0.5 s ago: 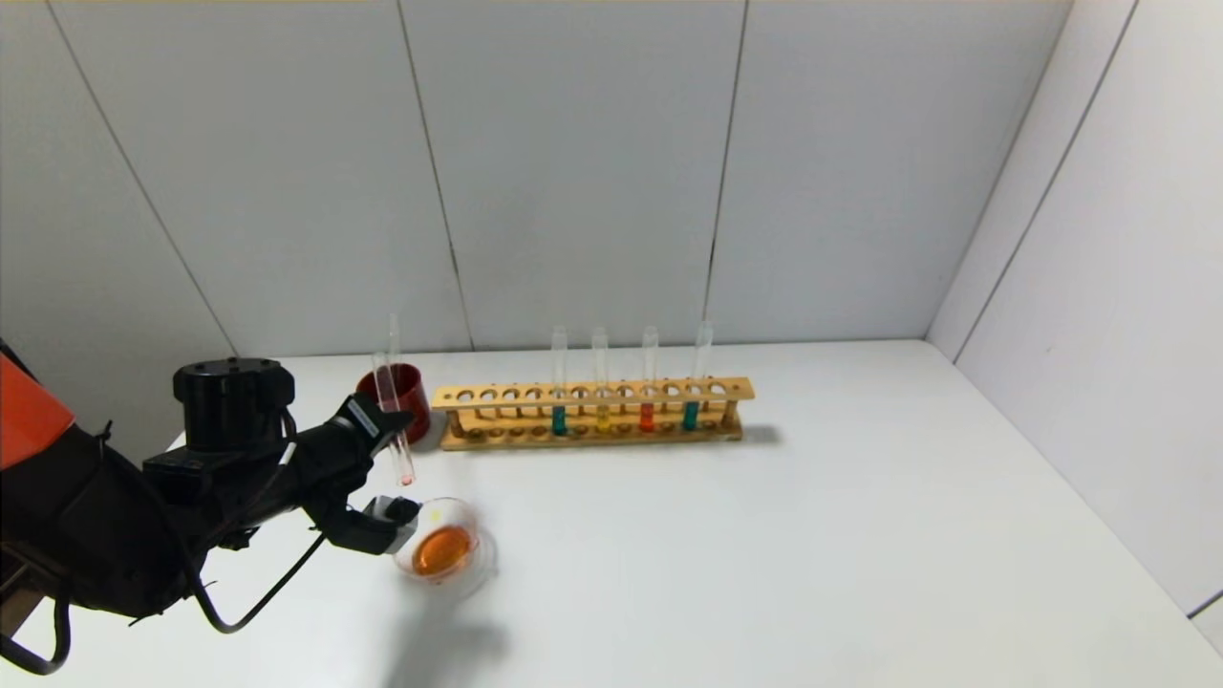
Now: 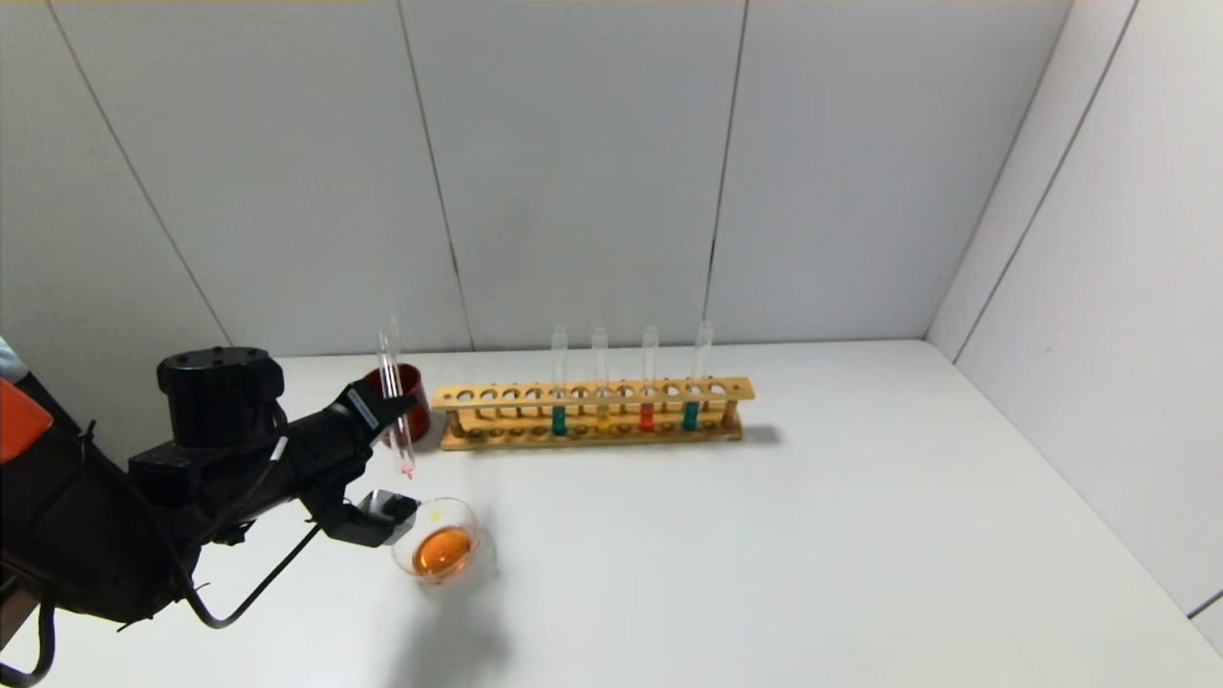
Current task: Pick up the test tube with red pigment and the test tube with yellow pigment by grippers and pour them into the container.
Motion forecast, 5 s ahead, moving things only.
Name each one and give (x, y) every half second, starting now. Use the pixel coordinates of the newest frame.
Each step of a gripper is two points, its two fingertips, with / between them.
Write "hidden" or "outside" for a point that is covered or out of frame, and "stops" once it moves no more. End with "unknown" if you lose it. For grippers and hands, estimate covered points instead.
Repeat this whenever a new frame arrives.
emptied glass test tube with red residue: (396, 407) (388, 392) (381, 377) (375, 363) (375, 365) (376, 366) (378, 378) (381, 396) stops
robot's left gripper: (410, 399)/(403, 407) (409, 391)/(401, 398) (404, 380)/(399, 390) (351, 296)/(357, 309) (346, 272)/(361, 277) (360, 296)/(373, 297) (371, 319)/(384, 320) (377, 335)/(390, 335) (371, 335)/(391, 335) (341, 324)/(412, 326) (319, 281)/(410, 291)

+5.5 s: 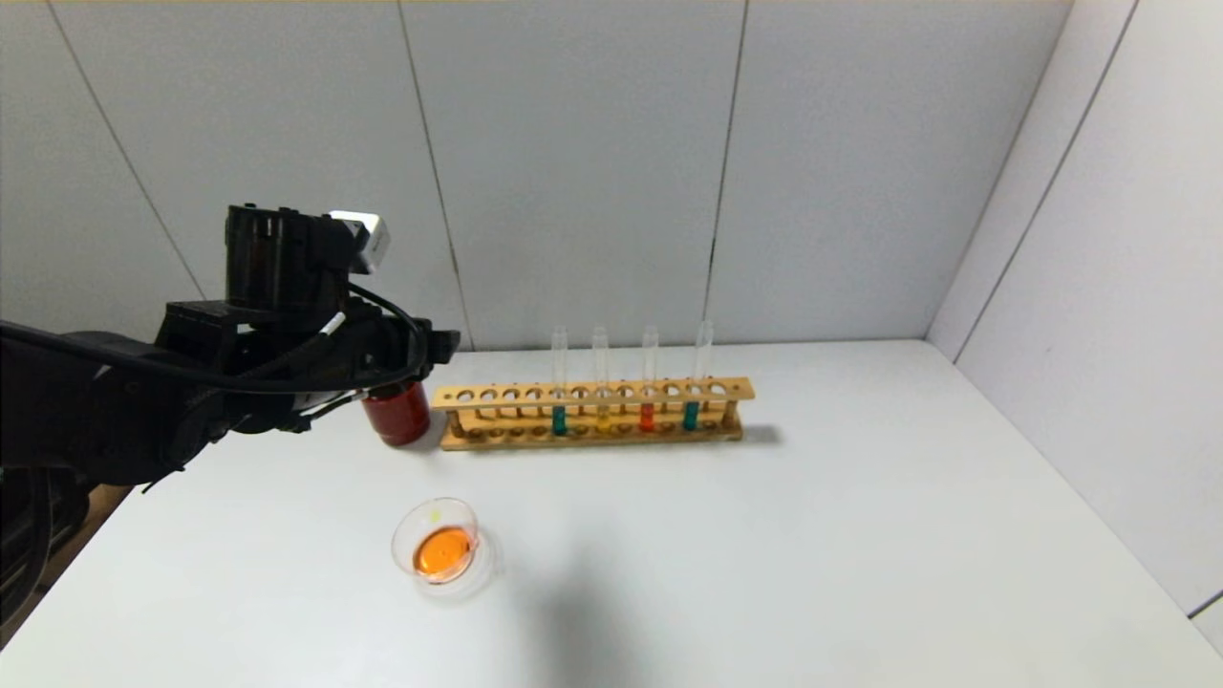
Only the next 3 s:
robot's left gripper: (367, 323)/(462, 328) (385, 375)/(480, 378) (259, 405)/(381, 402) (27, 491)/(194, 466) outside outside outside

